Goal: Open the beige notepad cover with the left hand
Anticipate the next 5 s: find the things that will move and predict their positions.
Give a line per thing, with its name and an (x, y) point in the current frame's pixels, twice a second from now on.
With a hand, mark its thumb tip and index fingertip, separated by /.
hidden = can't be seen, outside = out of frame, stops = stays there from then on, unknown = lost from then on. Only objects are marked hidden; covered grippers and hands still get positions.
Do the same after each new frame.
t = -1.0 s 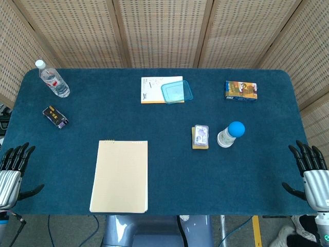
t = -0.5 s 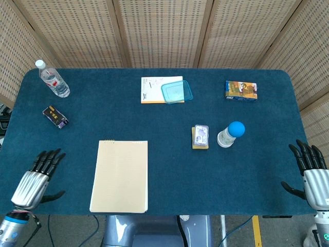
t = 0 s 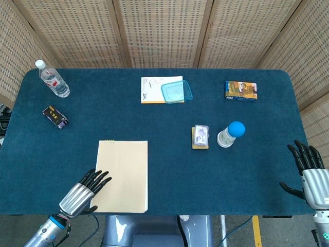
beige spiral notepad: (121, 176) (121, 176) (121, 176) (122, 175) (123, 172) (126, 167) (127, 165) (130, 161) (130, 159) (130, 160) (128, 166)
left robot hand: (97, 207)/(112, 178) (102, 216)/(120, 188) (104, 213)/(121, 185) (103, 212)/(120, 184) (103, 207)/(119, 181) (103, 200)/(119, 176) (106, 197)/(121, 174) (108, 186)/(122, 162) (111, 173)/(127, 143) (111, 177)/(117, 169) (107, 175)/(113, 166)

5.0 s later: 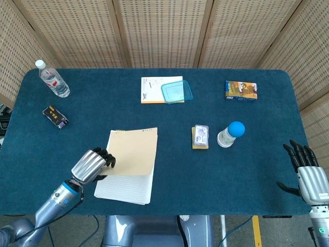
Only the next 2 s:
beige spiral notepad: (128, 166) (129, 155) (134, 135) (132, 140) (132, 140)
left robot hand: (107, 175)/(113, 166) (111, 115)/(111, 111) (121, 102)/(116, 73) (119, 101)/(116, 63) (113, 119)/(113, 80)
right robot hand: (277, 182)/(283, 145) (280, 180)/(287, 143) (284, 177)/(293, 139) stops

